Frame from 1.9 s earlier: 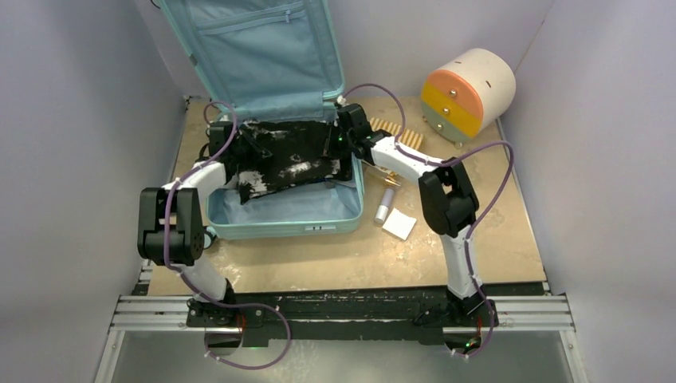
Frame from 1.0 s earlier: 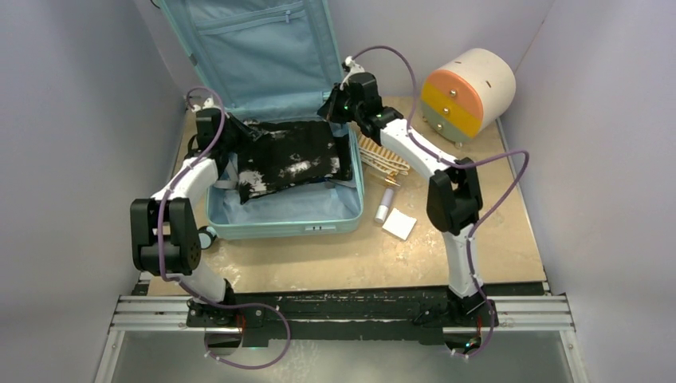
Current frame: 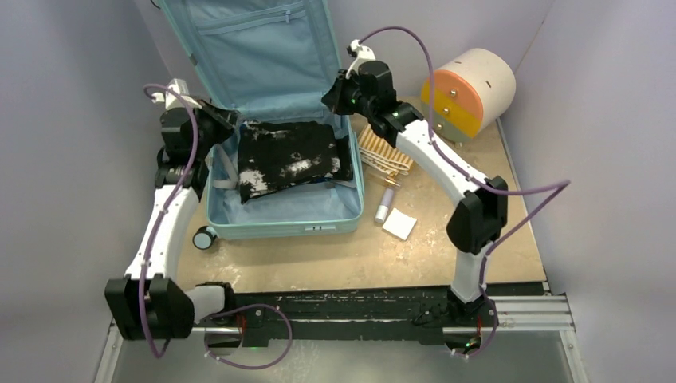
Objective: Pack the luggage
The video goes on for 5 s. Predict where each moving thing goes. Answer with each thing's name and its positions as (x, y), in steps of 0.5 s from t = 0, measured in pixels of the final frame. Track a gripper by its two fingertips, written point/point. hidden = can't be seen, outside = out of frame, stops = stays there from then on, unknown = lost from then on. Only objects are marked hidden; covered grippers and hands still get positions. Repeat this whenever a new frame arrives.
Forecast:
yellow and white striped towel: (390, 146) (390, 146) (390, 146) (390, 146) (390, 146) (390, 146) (392, 149) (396, 156) (409, 177) (417, 190) (418, 191)
lavender bottle with white cap: (384, 205) (384, 205) (384, 205) (384, 205) (384, 205) (384, 205) (384, 206) (383, 209) (378, 217) stops
small gold-capped bottle: (390, 178) (390, 178) (390, 178) (390, 178) (390, 178) (390, 178) (390, 179) (389, 183) (385, 192) (382, 197) (382, 197)
robot's left gripper: (236, 113)/(237, 112) (245, 135)/(249, 134) (241, 137)/(251, 135) (256, 153)/(279, 145) (255, 150)/(278, 140) (251, 151)/(274, 143) (252, 150)/(275, 143) (252, 150)/(275, 142) (256, 150)/(279, 142) (260, 150)/(282, 143) (263, 152)/(284, 145)
robot's right gripper: (323, 100)/(324, 100) (322, 159)/(323, 159) (322, 160)/(329, 159) (372, 142)/(399, 144) (413, 157)/(431, 174) (409, 148)/(424, 166) (407, 148)/(416, 159) (415, 163)/(415, 164) (434, 195)/(434, 195) (435, 197)/(445, 209) (433, 192)/(450, 211)

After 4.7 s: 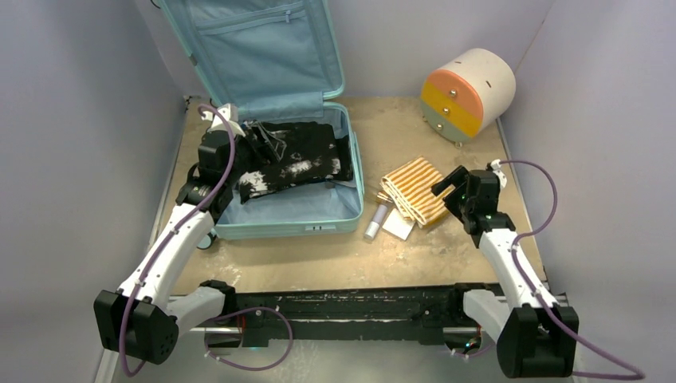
yellow and white striped towel: (418, 191) (418, 191) (418, 191) (418, 189) (419, 189) (422, 196) (426, 198) (425, 200) (421, 210) stops
white square packet: (398, 223) (398, 223) (398, 223) (398, 223) (398, 223) (398, 226) (398, 226) (396, 227) (382, 232) stops
robot's left gripper: (261, 151)/(283, 143) (263, 153)/(285, 145) (266, 152)/(287, 145) (267, 153)/(288, 146) (267, 153)/(288, 146) (269, 153)/(290, 146) (270, 151)/(290, 144) (268, 149)/(287, 142) (276, 153)/(294, 147) (361, 168)/(377, 173) (406, 190)/(407, 191)
robot's right gripper: (434, 186)/(453, 205) (435, 198)/(450, 218) (445, 193)/(457, 215) (442, 188)/(448, 200) (444, 198)/(444, 198) (448, 196)/(462, 214) (452, 175)/(469, 192) (439, 184)/(455, 200) (435, 202)/(450, 219) (444, 191)/(458, 210) (440, 198)/(454, 217)

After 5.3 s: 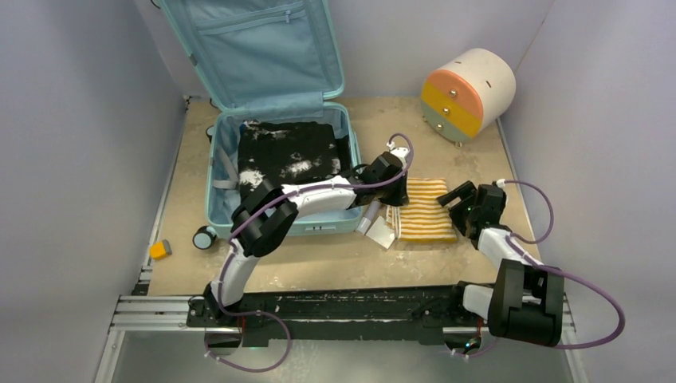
yellow and white striped towel: (422, 210) (422, 207) (421, 205) (420, 205) (419, 206) (431, 207) (445, 192) (399, 154) (349, 116) (288, 141) (273, 147)
robot's left gripper: (407, 200)/(407, 200) (401, 199)/(402, 199) (400, 198)/(401, 198) (401, 197)/(402, 197) (403, 197)/(404, 197) (393, 186)/(403, 188) (370, 153)/(386, 155) (281, 149)/(299, 151) (231, 165)/(249, 164) (218, 168)/(236, 165) (219, 168)/(236, 164)
robot's right gripper: (439, 198)/(452, 217) (430, 197)/(444, 214) (432, 205)/(446, 223) (424, 197)/(431, 210) (428, 210)/(429, 211) (440, 210)/(441, 211) (453, 191)/(453, 192) (435, 145)/(436, 146) (359, 109)/(360, 109) (295, 133)/(296, 133) (281, 137)/(281, 137)

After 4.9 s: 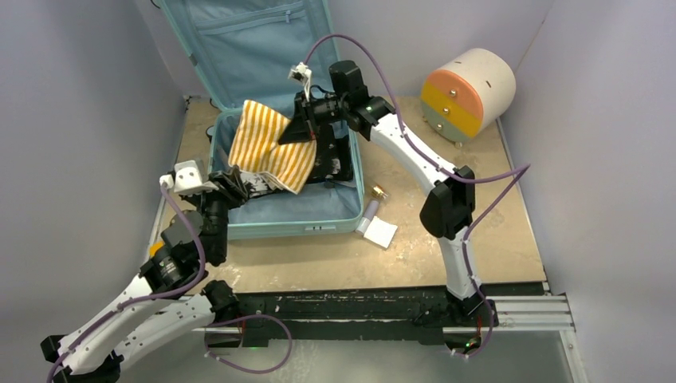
yellow and white striped towel: (270, 146) (289, 151) (303, 147) (292, 138) (295, 115) (296, 115) (290, 125) (298, 139) (302, 144) stops
robot's right gripper: (280, 139)/(280, 139) (296, 144)/(296, 143) (310, 139)/(310, 138) (297, 129)/(297, 129) (301, 111)/(302, 111) (304, 113)/(304, 114) (288, 106)/(289, 107) (314, 145)/(315, 146) (315, 144)/(328, 155) (321, 121)/(337, 132) (318, 127)/(328, 134)

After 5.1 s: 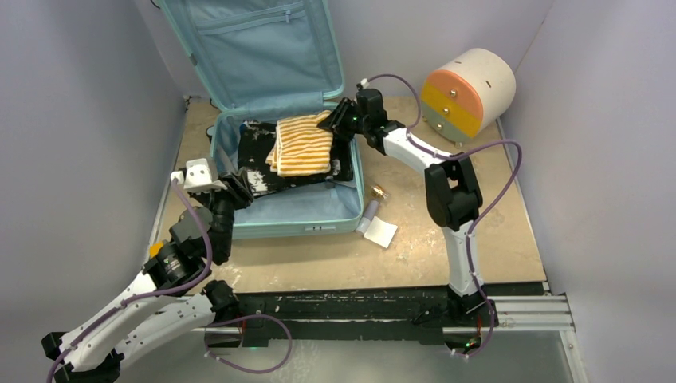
robot's left gripper: (227, 169)/(243, 166) (228, 169)/(244, 166) (227, 169)/(243, 166) (227, 169)/(242, 166) (228, 168)/(243, 166) (228, 168)/(244, 166) (230, 168)/(245, 166) (232, 168)/(248, 166) (233, 169)/(248, 166) (234, 169)/(249, 167) (243, 169)/(259, 168)
robot's right gripper: (318, 126)/(323, 130) (306, 115)/(307, 116) (310, 122)/(322, 131) (309, 98)/(314, 101) (292, 161)/(294, 162) (285, 115)/(288, 117) (307, 129)/(310, 131) (310, 117)/(313, 120) (288, 132)/(292, 134) (293, 142)/(299, 145) (356, 139)/(373, 136)

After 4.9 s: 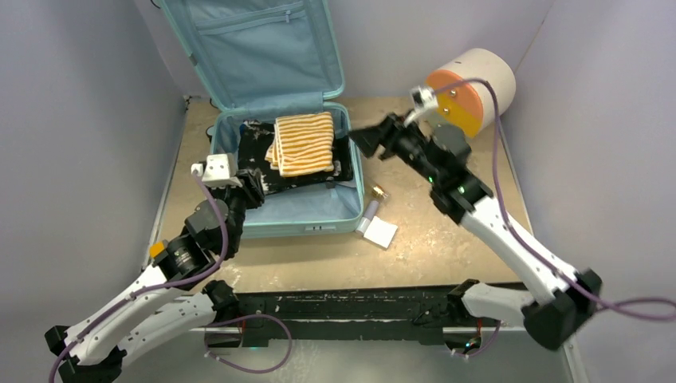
robot's left gripper: (242, 169)/(258, 168) (260, 171)/(276, 172) (282, 175)/(297, 180) stops
robot's right gripper: (350, 131)/(365, 127) (392, 186)/(417, 187) (374, 198)/(397, 197) (365, 181)/(384, 178) (370, 193)/(382, 191) (386, 207)/(399, 207) (388, 215)/(407, 218) (389, 211)/(400, 213) (396, 211)/(406, 213) stops

